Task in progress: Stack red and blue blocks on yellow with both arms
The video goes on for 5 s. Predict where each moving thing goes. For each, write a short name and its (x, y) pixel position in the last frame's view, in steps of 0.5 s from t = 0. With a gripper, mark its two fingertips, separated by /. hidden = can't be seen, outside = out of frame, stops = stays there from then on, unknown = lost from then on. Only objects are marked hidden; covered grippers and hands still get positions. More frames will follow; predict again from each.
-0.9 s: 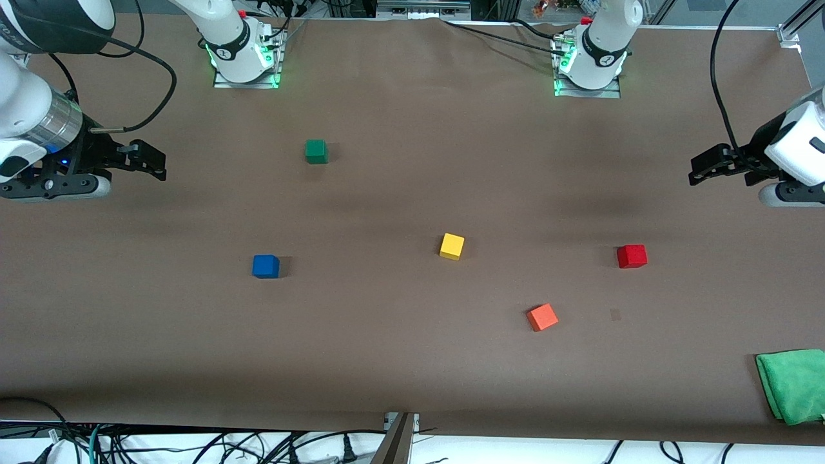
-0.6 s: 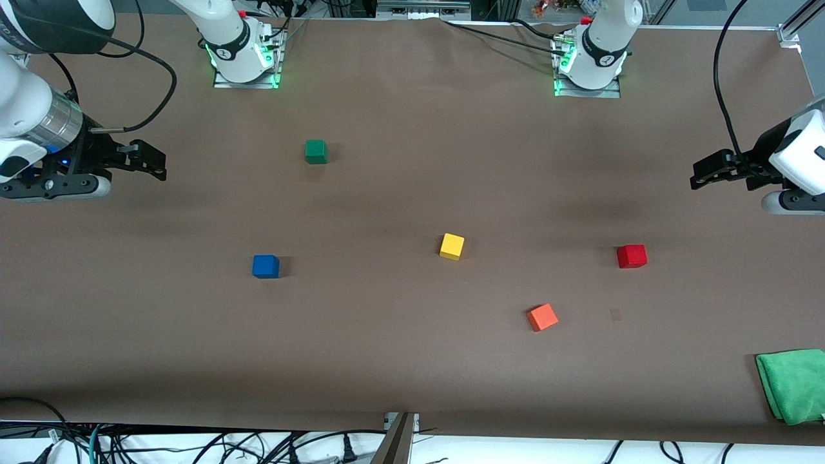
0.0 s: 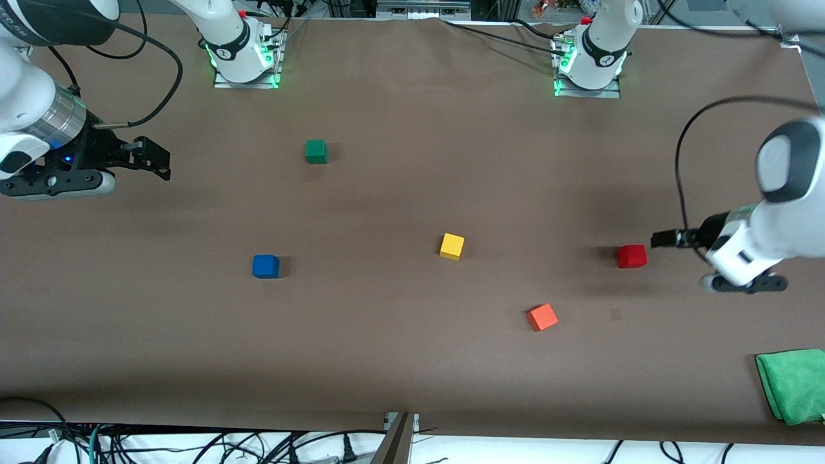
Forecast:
red block: (632, 256) (632, 256) (631, 257) (630, 258) (570, 257) hidden hidden hidden hidden hidden hidden
blue block: (266, 267) (266, 267) (266, 267) (266, 267) (265, 263) (259, 256) (274, 251) (282, 254) (287, 253) (346, 244) (405, 236)
robot's left gripper: (654, 242)/(695, 242) (629, 268)/(665, 268) (623, 264)/(657, 263) (624, 259)/(644, 259) (578, 265)/(598, 267) (468, 236)/(489, 240) (445, 234)/(465, 239) (442, 234)/(462, 239) (443, 238)/(464, 243) (455, 247)/(493, 252) (571, 280)/(616, 277)
robot's right gripper: (115, 181)/(165, 177) (154, 206)/(199, 201) (219, 259)/(256, 255) (241, 278)/(274, 274) (256, 274)/(275, 272) (242, 266)/(263, 263) (265, 263)/(287, 263) (271, 264)/(293, 265) (275, 264)/(297, 264) (289, 257)/(312, 260) (378, 234)/(399, 242)

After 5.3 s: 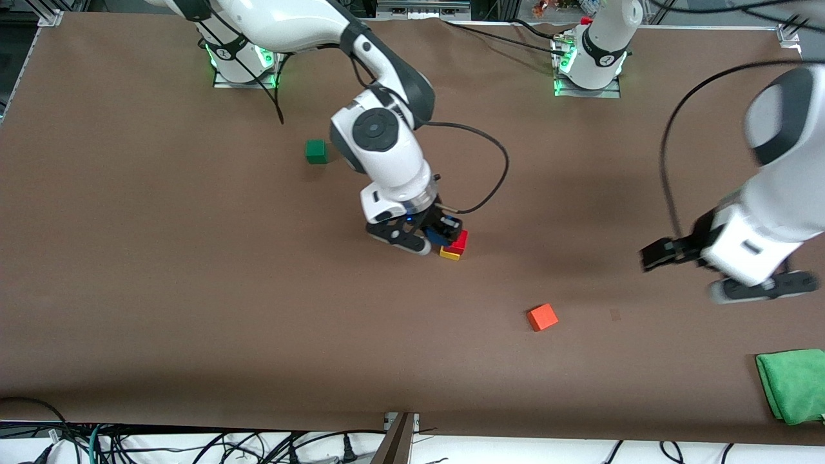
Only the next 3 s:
blue block: (441, 231) (457, 231) stops
robot's left gripper: (649, 263)/(698, 258) (718, 203)/(772, 201) (706, 196)/(758, 194) stops
robot's right gripper: (430, 235)/(451, 242) (447, 234)/(467, 239) (444, 236)/(464, 242) (443, 235)/(466, 242) (426, 233)/(460, 245) (299, 239)/(341, 251) (174, 194)/(217, 197)

